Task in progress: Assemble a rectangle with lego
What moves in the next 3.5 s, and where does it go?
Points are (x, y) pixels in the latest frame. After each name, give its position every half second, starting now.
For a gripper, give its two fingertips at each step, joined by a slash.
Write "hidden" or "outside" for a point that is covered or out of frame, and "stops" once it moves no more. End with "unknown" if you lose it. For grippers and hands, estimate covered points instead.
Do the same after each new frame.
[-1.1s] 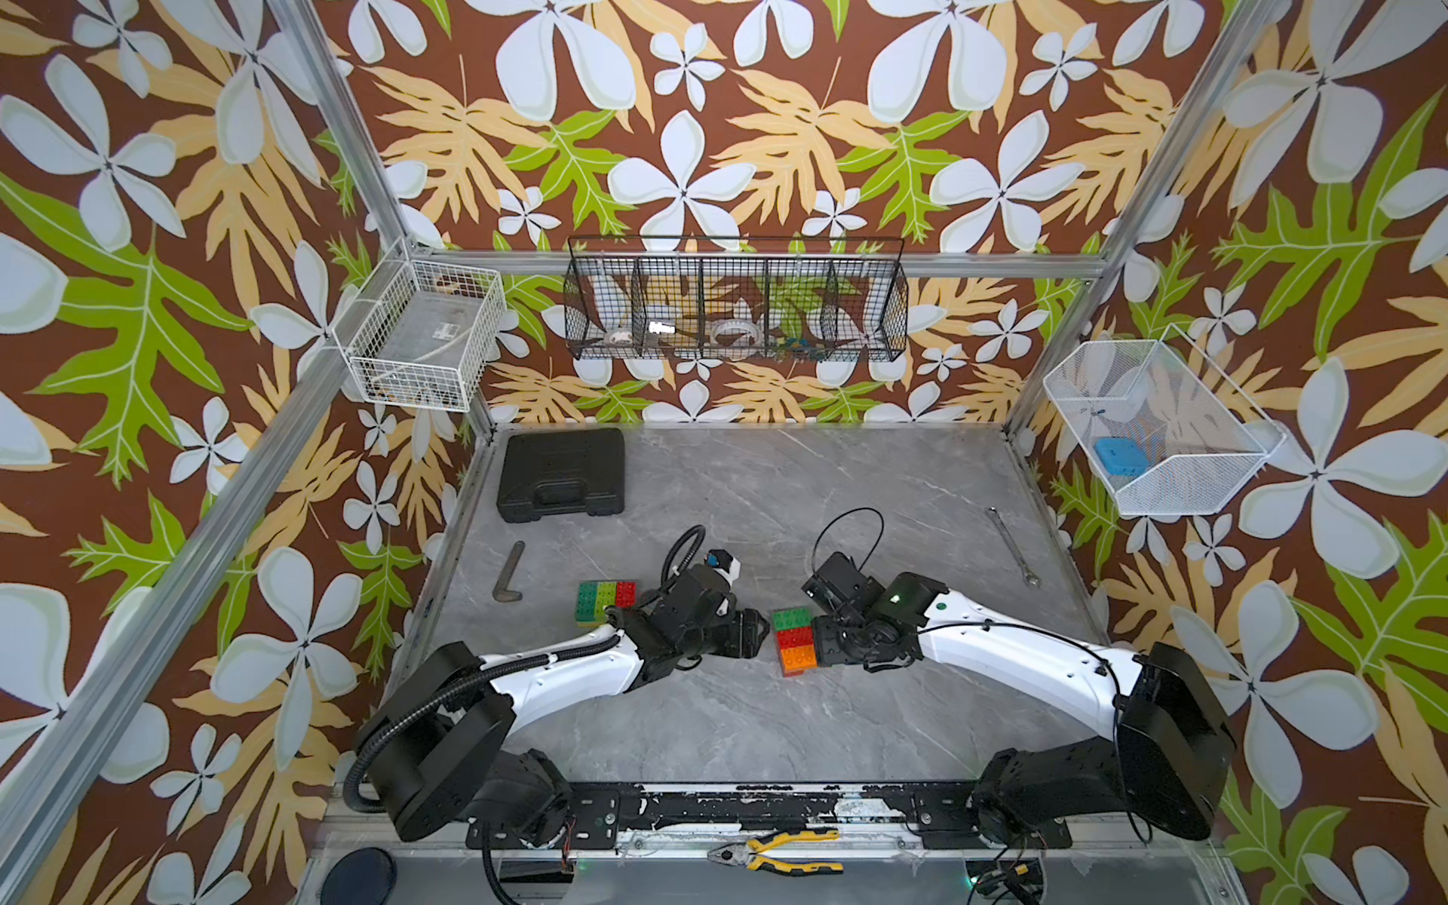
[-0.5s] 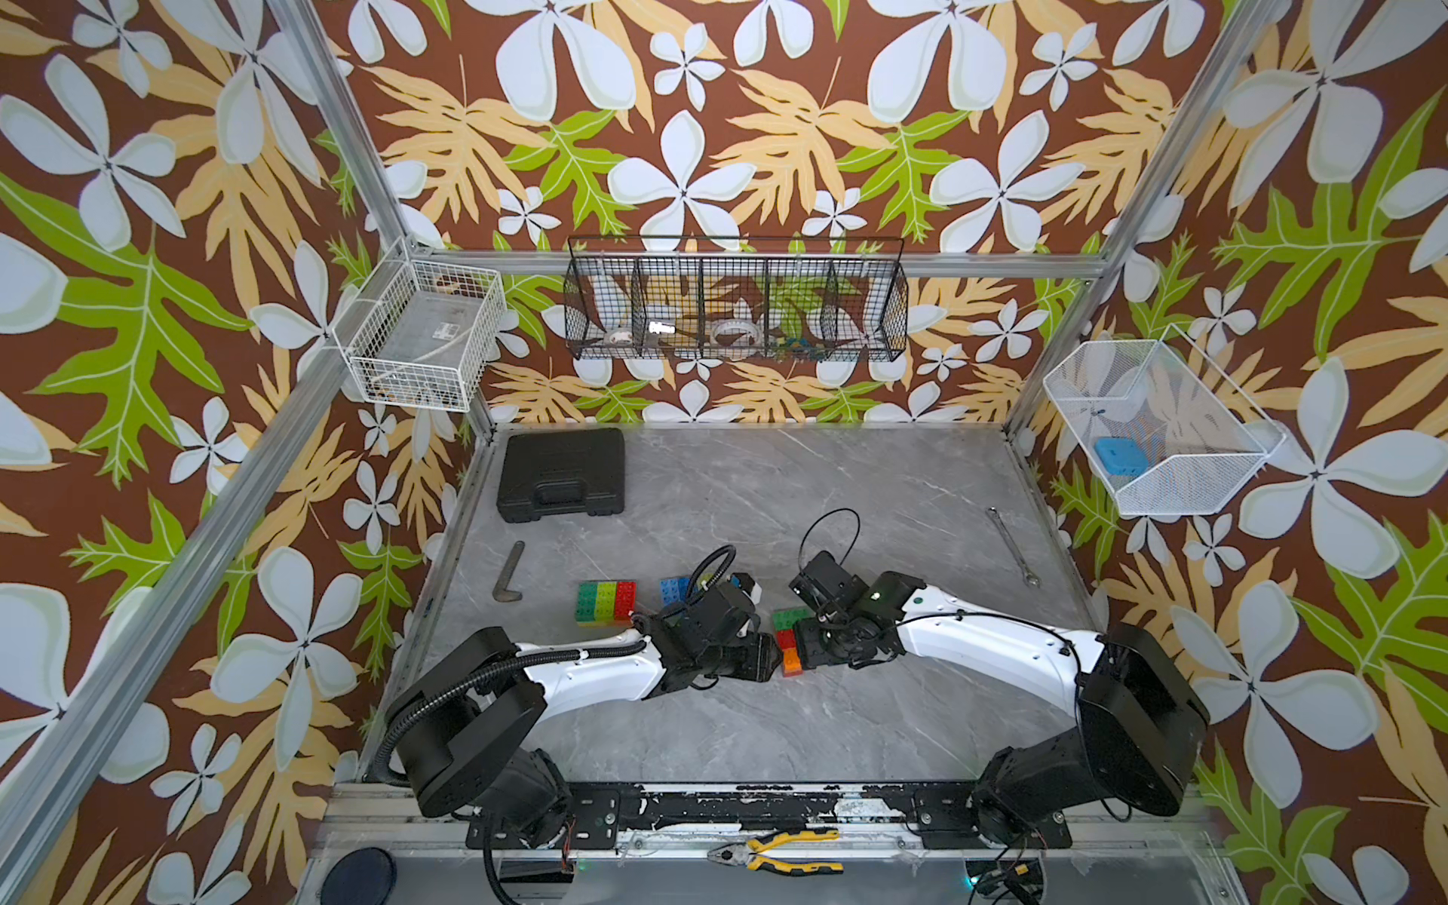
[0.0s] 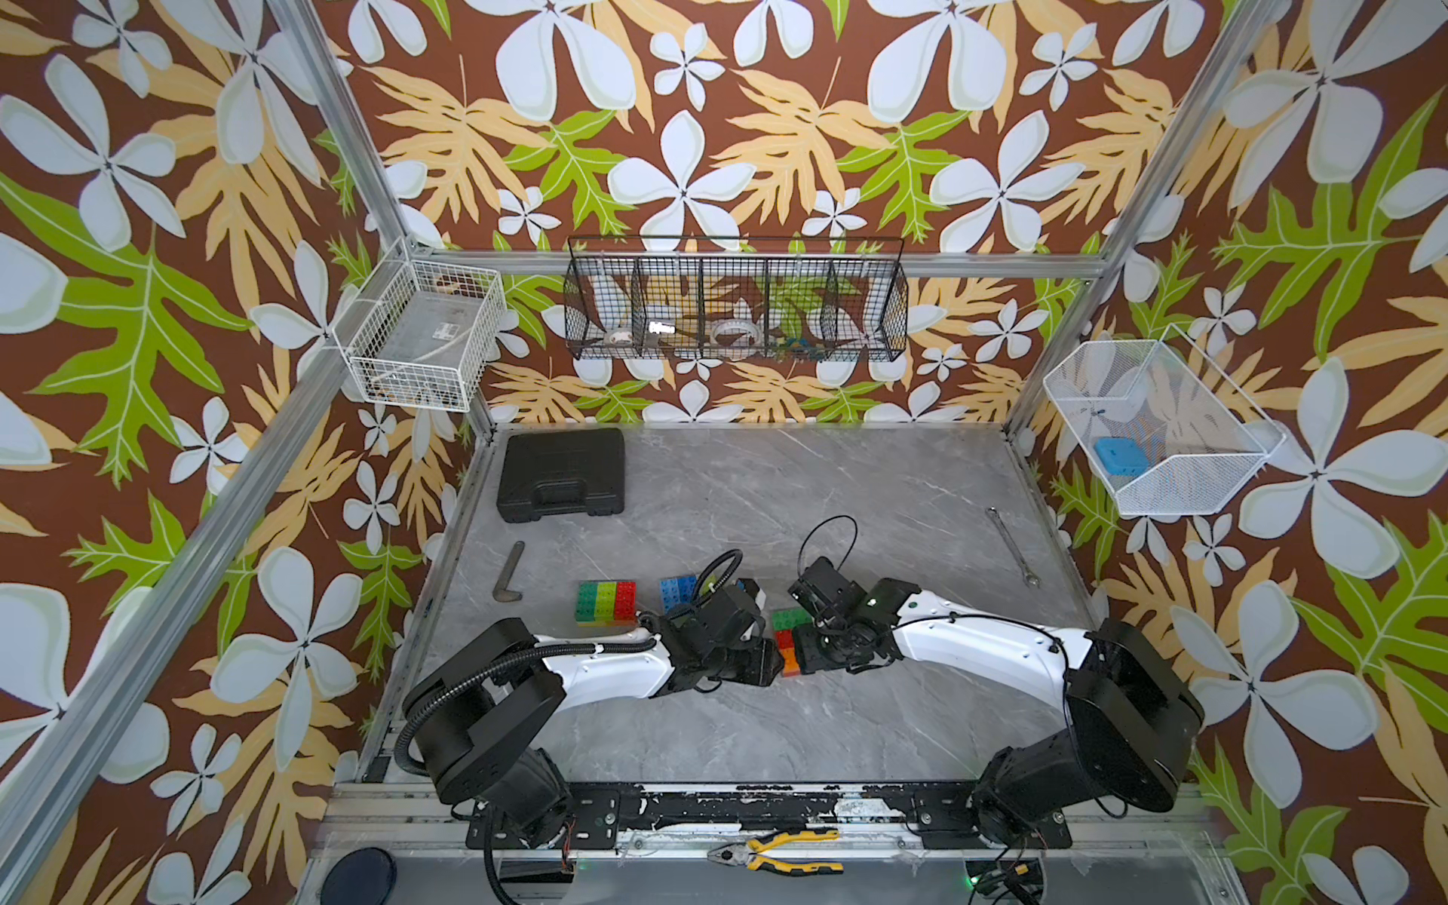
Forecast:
green, red and orange lego block: (792, 640) (792, 640) (792, 640) (783, 622) (767, 593) stops
robot's left gripper: (758, 661)/(783, 665) (760, 628)/(789, 633) (689, 584)/(721, 584) (682, 588)/(713, 588) (675, 588)/(706, 587) (657, 577)/(693, 574) (627, 569)/(671, 561) (504, 578)/(562, 552)
robot's right gripper: (798, 659)/(830, 654) (793, 632)/(827, 625) (783, 693)/(790, 692) (807, 640)/(813, 639) (813, 628)/(820, 627) (778, 630)/(784, 629) (811, 612)/(825, 610) (974, 556)/(1015, 569)

